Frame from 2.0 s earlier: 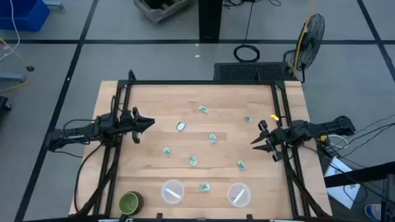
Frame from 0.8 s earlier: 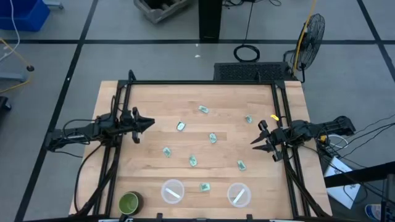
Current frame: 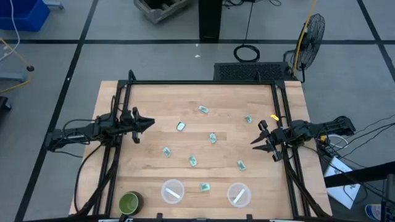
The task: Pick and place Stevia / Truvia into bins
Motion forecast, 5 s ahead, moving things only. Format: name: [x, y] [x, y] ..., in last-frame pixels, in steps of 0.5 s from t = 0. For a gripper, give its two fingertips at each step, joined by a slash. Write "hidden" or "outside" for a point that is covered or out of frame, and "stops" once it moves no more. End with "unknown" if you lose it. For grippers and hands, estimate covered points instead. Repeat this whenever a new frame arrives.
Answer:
green and white sweetener packet: [249, 119] [249, 119] [249, 119] [249, 119] [249, 119] [249, 119] [249, 119] hidden hidden hidden [238, 156]
robot's left gripper: [155, 121]/[155, 123] [155, 121]/[155, 123] [155, 121]/[155, 123] [152, 113]/[153, 114] [147, 101]/[148, 103] [161, 101]/[162, 103] [168, 102]/[169, 104] stops
robot's right gripper: [252, 149]/[250, 145] [252, 149]/[250, 145] [251, 148]/[250, 144] [248, 123]/[249, 119] [244, 114]/[246, 111] [245, 114]/[246, 112] [246, 114]/[248, 112] [247, 117]/[249, 115] [246, 117]/[246, 116] [235, 117]/[235, 117] [238, 154]/[238, 154]

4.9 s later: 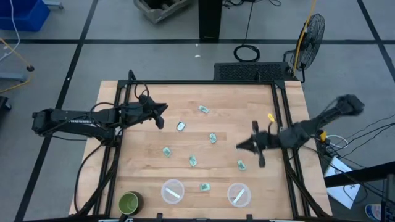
green and white sweetener packet: [237, 148] [243, 186] hidden hidden hidden [237, 194] stops
robot's left gripper: [167, 104]/[168, 106] [167, 105]/[169, 107] [165, 108]/[167, 110] [166, 109]/[167, 111] [165, 110]/[167, 112] [166, 112]/[168, 114] [177, 120]/[178, 121] [183, 123]/[184, 124] [182, 130]/[183, 132] [181, 128]/[182, 130] [181, 126]/[182, 128]
robot's right gripper: [237, 146]/[237, 146] [242, 185]/[242, 185] [238, 194]/[238, 194] [236, 192]/[236, 192] [235, 195]/[234, 193] [240, 195]/[238, 192] [241, 160]/[240, 157] [253, 131]/[253, 128] [243, 141]/[242, 138] [240, 127]/[240, 125] [239, 128]/[239, 125]

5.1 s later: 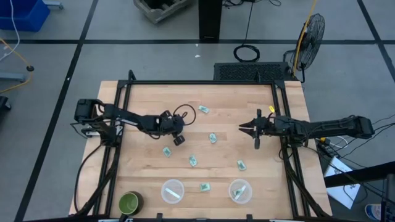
robot's left gripper: [181, 126]/[182, 128] [181, 126]/[182, 128] [181, 126]/[182, 128] [182, 128]/[182, 128] [180, 164]/[180, 164] [172, 190]/[172, 190] [171, 193]/[171, 193] [174, 188]/[174, 189] [173, 189]/[173, 191] [173, 191]/[175, 194] [177, 181]/[178, 183]

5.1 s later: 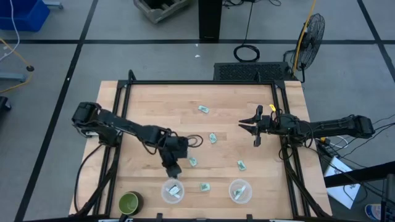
robot's left gripper: [175, 175]/[176, 178] [170, 142]/[172, 145] [169, 150]/[170, 153] [169, 152]/[171, 155] [169, 151]/[171, 154] [169, 151]/[171, 154] [169, 151]/[170, 154] [168, 152]/[170, 155] [170, 160]/[170, 160] [175, 189]/[175, 189] [176, 191]/[176, 192]

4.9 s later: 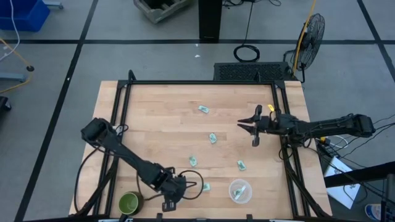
green and white sweetener packet: [203, 109] [203, 109] [203, 109] [203, 109] [203, 109] [203, 109] [203, 109] [202, 110] [205, 133] [236, 172] [241, 191]
robot's left gripper: [176, 193]/[176, 194] [176, 190]/[177, 194] [178, 178]/[179, 182] [178, 138]/[179, 142] [178, 128]/[179, 132] [179, 121]/[180, 125] [179, 120]/[180, 124] [177, 122]/[178, 125] [177, 126]/[178, 130] [177, 125]/[179, 128] [177, 122]/[179, 126]
robot's right gripper: [238, 123]/[238, 120] [242, 118]/[242, 115] [232, 122]/[232, 119] [214, 118]/[214, 116] [210, 116]/[211, 112] [201, 113]/[203, 107] [204, 110]/[207, 105] [205, 114]/[205, 112] [215, 136]/[215, 135] [243, 175]/[243, 175] [244, 190]/[244, 189]

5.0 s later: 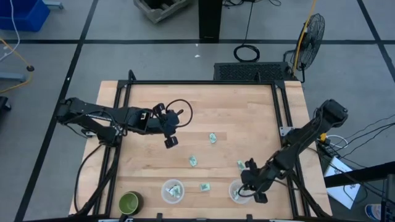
robot's left gripper: [177, 122]/[179, 126] [177, 122]/[179, 125] [180, 121]/[182, 125] [187, 132]/[188, 136] [205, 140]/[206, 144] [212, 141]/[212, 144] [213, 140]/[213, 144] [213, 139]/[214, 142] [213, 140]/[213, 144] [213, 142]/[213, 142] [214, 139]/[214, 140]
robot's right gripper: [244, 190]/[244, 189] [244, 190]/[243, 187] [244, 190]/[242, 185] [241, 173]/[239, 169] [240, 160]/[239, 155] stops

